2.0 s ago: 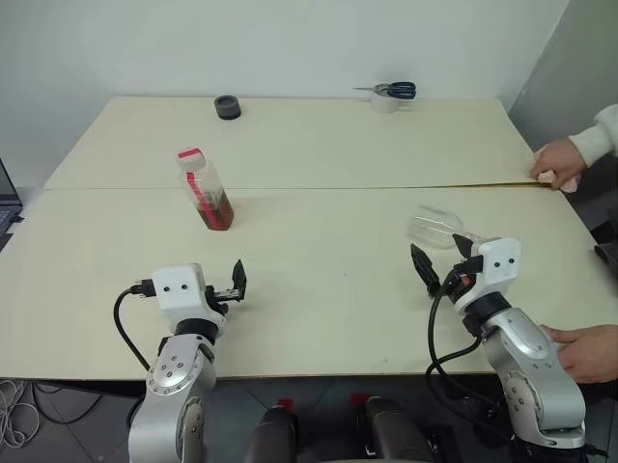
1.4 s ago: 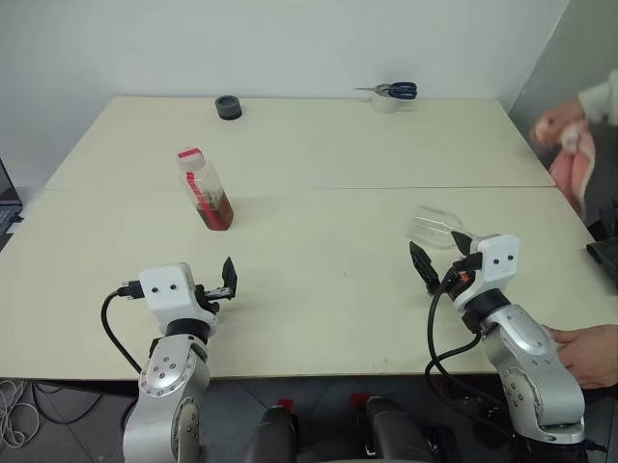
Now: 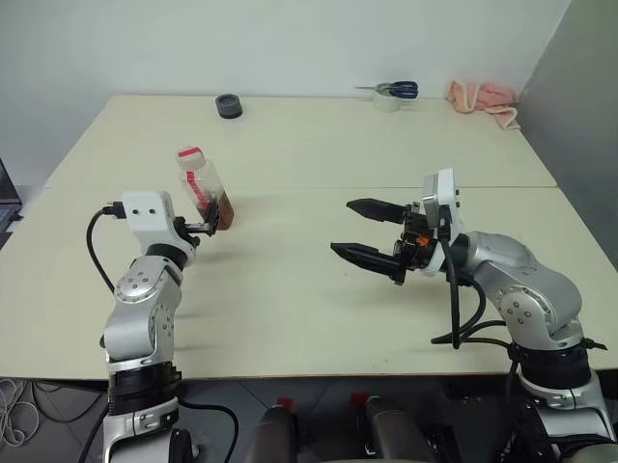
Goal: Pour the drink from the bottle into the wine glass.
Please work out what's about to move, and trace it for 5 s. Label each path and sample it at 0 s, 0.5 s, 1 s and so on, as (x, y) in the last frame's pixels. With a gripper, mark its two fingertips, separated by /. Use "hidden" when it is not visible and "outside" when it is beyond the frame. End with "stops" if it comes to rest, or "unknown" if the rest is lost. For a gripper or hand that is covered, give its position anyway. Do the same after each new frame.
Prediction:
clear bottle with brown drink: (206, 192) (206, 192) (206, 192) (206, 192) (206, 192) (206, 192) (206, 192) (206, 192) (206, 192) (226, 193) (273, 199)
white bottle cap with red stripe: (190, 158) (190, 158) (190, 158) (190, 158) (190, 158) (190, 158) (190, 158) (190, 158) (190, 158) (213, 158) (266, 160)
left gripper: (164, 201)/(214, 198) (170, 183)/(219, 183) (178, 174)/(226, 176) (178, 164)/(226, 165) (178, 167)/(227, 168) (179, 169)/(228, 171) (181, 174)/(229, 176) (181, 172)/(229, 173) (181, 170)/(229, 171) (210, 171)/(244, 174) (268, 176)/(293, 186)
right gripper: (330, 245)/(347, 204) (328, 238)/(346, 199) (329, 235)/(348, 197) (328, 233)/(348, 195) (329, 231)/(349, 193) (330, 229)/(350, 191) (330, 226)/(351, 189) (330, 225)/(351, 188) (330, 224)/(351, 187) (325, 216)/(348, 180) (313, 197)/(339, 164)

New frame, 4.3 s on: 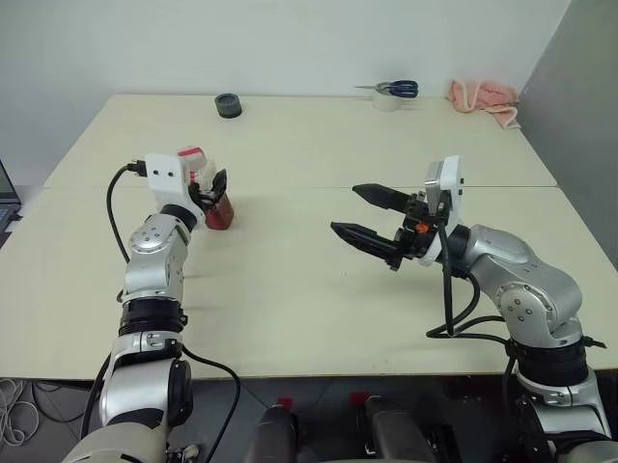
clear bottle with brown drink: (208, 191) (254, 197) (301, 203) (321, 210) (330, 230) (330, 249) (317, 234) (327, 228) (334, 235) (340, 243) (337, 241)
white bottle cap with red stripe: (192, 157) (245, 159) (298, 161) (321, 167) (330, 188) (329, 205) (314, 191) (326, 184) (333, 191) stops
left gripper: (186, 169)/(225, 169) (245, 174)/(274, 181) (303, 179)/(322, 193) (329, 184)/(344, 199) (343, 201)/(357, 221) (348, 219)/(360, 243) (331, 205)/(345, 224) (341, 204)/(354, 223) (349, 209)/(363, 231) (358, 214)/(371, 238) (354, 211)/(367, 236)
right gripper: (330, 224)/(351, 187) (318, 204)/(342, 170) (305, 185)/(333, 153) (303, 174)/(325, 150) (315, 189)/(322, 167) (335, 214)/(338, 180) (318, 197)/(341, 155) (298, 200)/(324, 159) (305, 220)/(315, 174) (312, 240)/(306, 190) (317, 233)/(313, 179)

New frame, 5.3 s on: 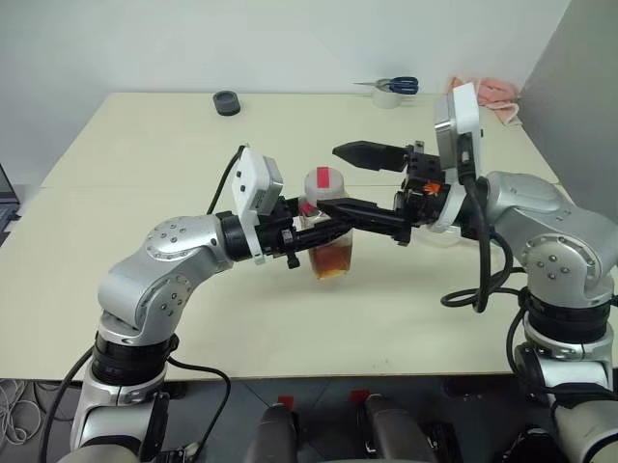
clear bottle with brown drink: (327, 230) (333, 230) (342, 247) (343, 247) (343, 244) (342, 237) stops
white bottle cap with red stripe: (324, 184) (330, 185) (341, 203) (341, 200) (342, 197) (340, 190) (339, 190) (337, 189) (337, 188) (338, 187) (340, 175)
left gripper: (340, 203)/(354, 225) (348, 201)/(362, 222) (361, 218)/(373, 243) (362, 217)/(374, 242) (362, 214)/(375, 238) (359, 207)/(372, 231) stops
right gripper: (317, 204)/(332, 150) (309, 192)/(321, 161) (321, 213)/(322, 182) (322, 218)/(316, 177) (321, 222)/(317, 165) (306, 209)/(319, 155) (323, 207)/(336, 158) (335, 207)/(347, 158) (329, 202)/(337, 160) (321, 196)/(326, 164) (317, 181)/(321, 154)

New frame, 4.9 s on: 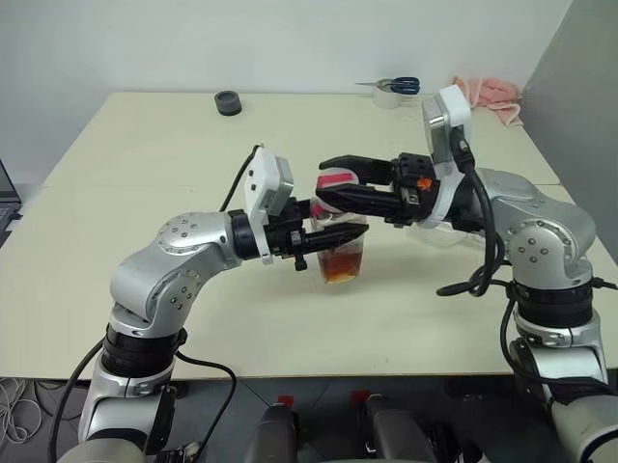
clear bottle with brown drink: (339, 232) (341, 238) (333, 234) (319, 226) (308, 220) (249, 185) (203, 195) (201, 194) (201, 195) (192, 198) (194, 198)
white bottle cap with red stripe: (338, 186) (349, 132) (373, 157) (402, 219) (425, 269) (422, 268) (433, 271) (430, 270) (429, 270) stops
left gripper: (357, 204)/(370, 226) (360, 212)/(372, 234) (349, 209)/(363, 228) (331, 199)/(348, 217) (317, 192)/(335, 207) (237, 163)/(268, 165) (179, 173)/(216, 172) (184, 183)/(232, 184) (243, 213)/(284, 228) (308, 231)/(339, 264) (328, 237)/(356, 275)
right gripper: (315, 192)/(318, 165) (325, 137)/(332, 111) (351, 157)/(364, 138) (382, 215)/(403, 202) (405, 258)/(439, 245) (376, 213)/(394, 170) (336, 204)/(352, 166) (346, 205)/(364, 167) (408, 211)/(428, 171) (449, 228)/(465, 188) (469, 248)/(477, 216)

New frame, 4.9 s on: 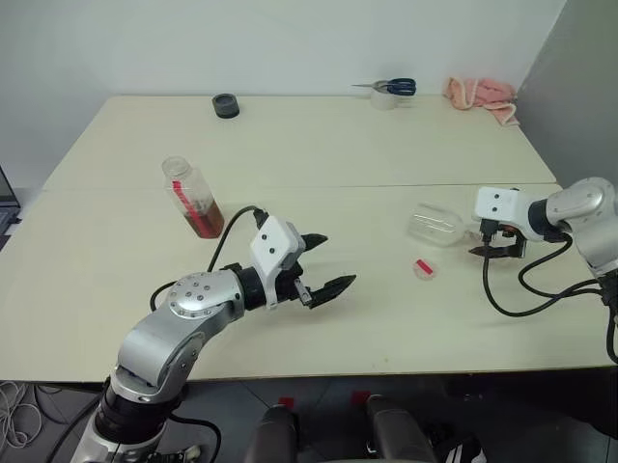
clear bottle with brown drink: (194, 198) (196, 197) (178, 204) (188, 200) (187, 201) (186, 202) (187, 201) (187, 201) (187, 201) (193, 199) (195, 197)
clear wine glass: (458, 232) (463, 229) (408, 208) (324, 182) (320, 190) (319, 186) (317, 187) (315, 190) (314, 193) (318, 192) (320, 191)
pink cloth: (481, 97) (485, 98) (464, 95) (477, 97) (474, 97) (472, 97) (472, 97) (472, 97) (472, 97) (479, 99) (481, 99)
left gripper: (328, 237)/(356, 276) (325, 238)/(355, 273) (314, 264)/(344, 298) (247, 276)/(291, 289) (231, 276)/(279, 286) (234, 272)/(282, 284) (236, 269)/(284, 281) (238, 267)/(285, 279) (239, 265)/(286, 276) (166, 248)/(216, 250) (151, 227)/(200, 230)
right gripper: (468, 251)/(477, 214) (474, 239)/(476, 226) (420, 213)/(424, 205) (323, 200)/(331, 195) (312, 211)/(321, 206) (312, 207)/(322, 202) (307, 211)/(323, 201) (301, 218)/(324, 202) (295, 225)/(325, 204) (351, 262)/(363, 224) (335, 251)/(350, 204)

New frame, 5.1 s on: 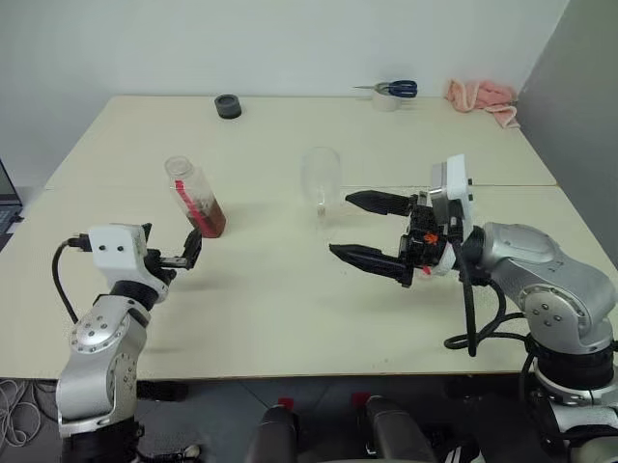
clear bottle with brown drink: (196, 197) (195, 197) (195, 197) (194, 197) (222, 170) (258, 136) (268, 129) (272, 122) (273, 117) stops
left gripper: (151, 223)/(199, 227) (158, 213)/(202, 216) (167, 204)/(206, 206) (176, 194)/(210, 196) (211, 161)/(242, 172) (256, 120)/(281, 142) (271, 107)/(282, 138) (282, 100)/(279, 133) (282, 95)/(277, 129) stops
right gripper: (328, 246)/(345, 198) (327, 235)/(348, 191) (327, 227)/(350, 185) (326, 219)/(352, 178) (336, 201)/(367, 165) (349, 180)/(384, 148) (344, 181)/(379, 148) (343, 180)/(379, 147) stops

